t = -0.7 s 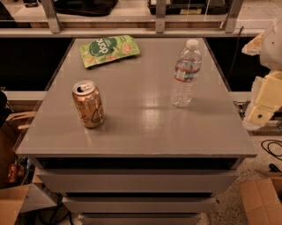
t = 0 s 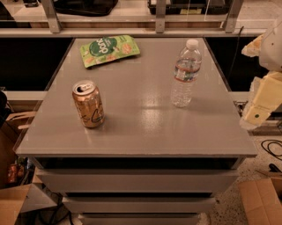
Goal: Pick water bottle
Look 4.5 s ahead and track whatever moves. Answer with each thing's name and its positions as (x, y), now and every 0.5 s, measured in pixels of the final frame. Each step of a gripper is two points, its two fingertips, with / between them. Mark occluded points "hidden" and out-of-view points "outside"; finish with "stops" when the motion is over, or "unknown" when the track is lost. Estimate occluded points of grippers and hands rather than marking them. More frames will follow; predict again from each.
robot gripper: (245, 125)/(243, 52) (233, 127)/(239, 62) (223, 127)/(239, 72) (216, 119)/(241, 70) (208, 109)/(236, 65) (200, 100)/(227, 59) (192, 91)/(219, 53) (185, 84)/(207, 54) (178, 77)/(196, 55) (174, 72)/(189, 55)

